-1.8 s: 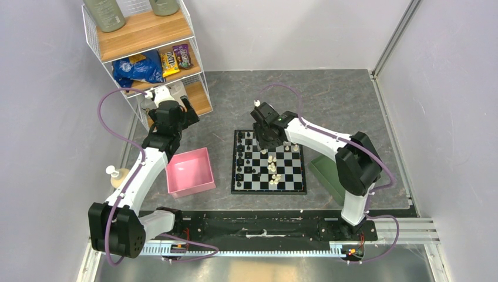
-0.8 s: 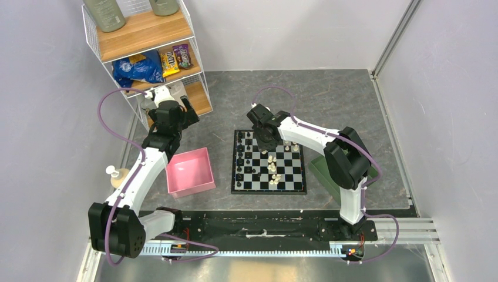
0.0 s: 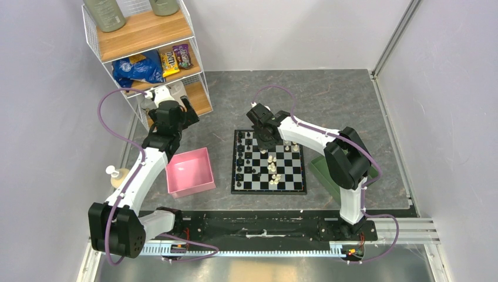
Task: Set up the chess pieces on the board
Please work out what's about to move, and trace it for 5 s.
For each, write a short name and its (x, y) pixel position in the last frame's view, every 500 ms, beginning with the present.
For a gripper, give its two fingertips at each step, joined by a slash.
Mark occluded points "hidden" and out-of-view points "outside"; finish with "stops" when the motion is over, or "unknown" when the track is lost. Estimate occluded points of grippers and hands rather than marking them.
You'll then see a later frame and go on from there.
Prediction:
white chess piece: (264, 150) hidden hidden (296, 155) (296, 155) (296, 155) (296, 155) (296, 155) (296, 155) (296, 155) hidden
robot's right gripper: (263, 148)/(265, 148) (272, 139)/(274, 139) (295, 151)/(297, 151) (297, 153)/(298, 153) (295, 154)/(300, 154) (285, 145)/(294, 145) (266, 153)/(274, 152) (264, 157)/(271, 155) (267, 158)/(273, 156) (269, 155)/(271, 155) (287, 146)/(289, 146)

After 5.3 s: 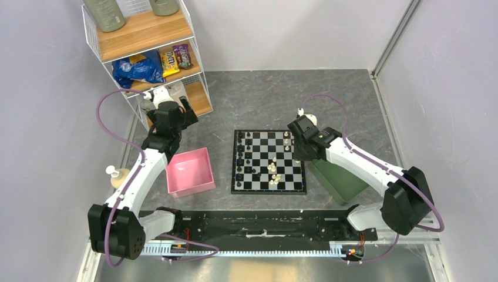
green tray: (340, 176) (340, 176) (340, 176) (340, 176) (342, 174) (347, 171) (351, 169) (351, 169) (352, 169) stops
robot's left gripper: (170, 120)/(190, 111) (170, 120)/(190, 111) (170, 120)/(190, 111) (170, 120)/(190, 111) (170, 120)/(191, 111) (170, 119)/(191, 110) (171, 112)/(192, 103) (168, 125)/(188, 113) (171, 142)/(190, 131) (176, 136)/(195, 126) (168, 135)/(188, 125)
robot's right gripper: (298, 157)/(300, 157) (296, 160)/(298, 161) (296, 160)/(299, 160) (295, 160)/(302, 160) (306, 165)/(314, 166) (319, 158)/(327, 161) (299, 141)/(315, 146) (290, 138)/(308, 144) (282, 151)/(300, 152) (284, 160)/(297, 160) (275, 168)/(286, 166)

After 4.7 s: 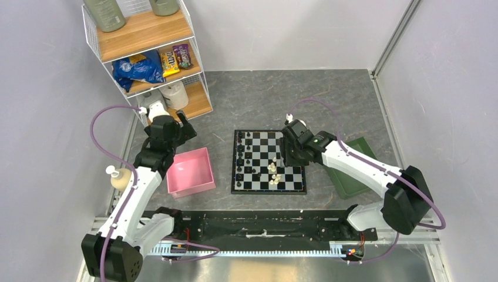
white chess piece: (273, 169) hidden (273, 169) (273, 169) (273, 169) (273, 169) (273, 169) (273, 169) (273, 169) (279, 169) (289, 171)
robot's right gripper: (281, 165)/(293, 164) (272, 171)/(282, 169) (269, 166)/(281, 163) (269, 164)/(278, 162) (270, 166)/(276, 165) (271, 166)/(276, 165) (272, 167)/(275, 166) (271, 168)/(276, 167) (273, 167)/(277, 166) (275, 165)/(275, 165) (288, 163)/(288, 163)

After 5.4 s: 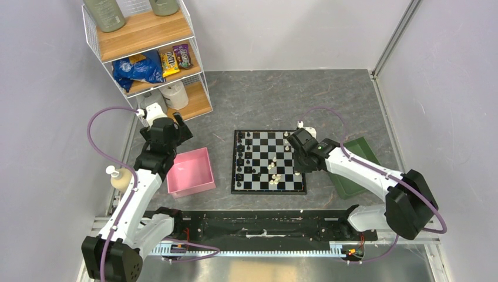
robot's right gripper: (298, 170)/(298, 170) (298, 166)/(298, 166) (297, 167)/(299, 167) (294, 166)/(301, 167) (278, 169)/(286, 168) (275, 175)/(282, 174) stops

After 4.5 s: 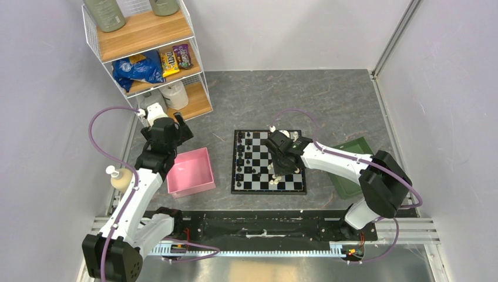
white chess piece: (278, 177) (278, 177) (279, 177) (279, 178) hidden (298, 178) stops
robot's right gripper: (277, 174)/(281, 174) (276, 175)/(282, 174) (278, 176)/(282, 175) (281, 173)/(284, 173) (294, 178)/(297, 178) (298, 175)/(300, 175) (296, 176)/(300, 176) (295, 175)/(303, 175) (280, 178)/(289, 176) (272, 180)/(280, 179) (275, 180)/(279, 179)

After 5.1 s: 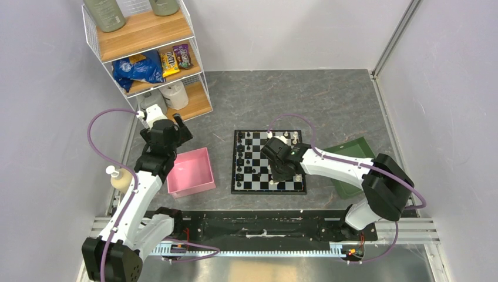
white chess piece: (276, 181) (284, 183) (291, 184) (298, 185) stops
robot's right gripper: (275, 180)/(279, 179) (277, 178)/(279, 178) (291, 183)/(292, 183) (298, 183)/(300, 183) (297, 183)/(299, 183) (295, 184)/(302, 183) (289, 174)/(297, 173) (276, 170)/(289, 168) (272, 168)/(283, 167) (273, 160)/(283, 159) (272, 158)/(277, 157)

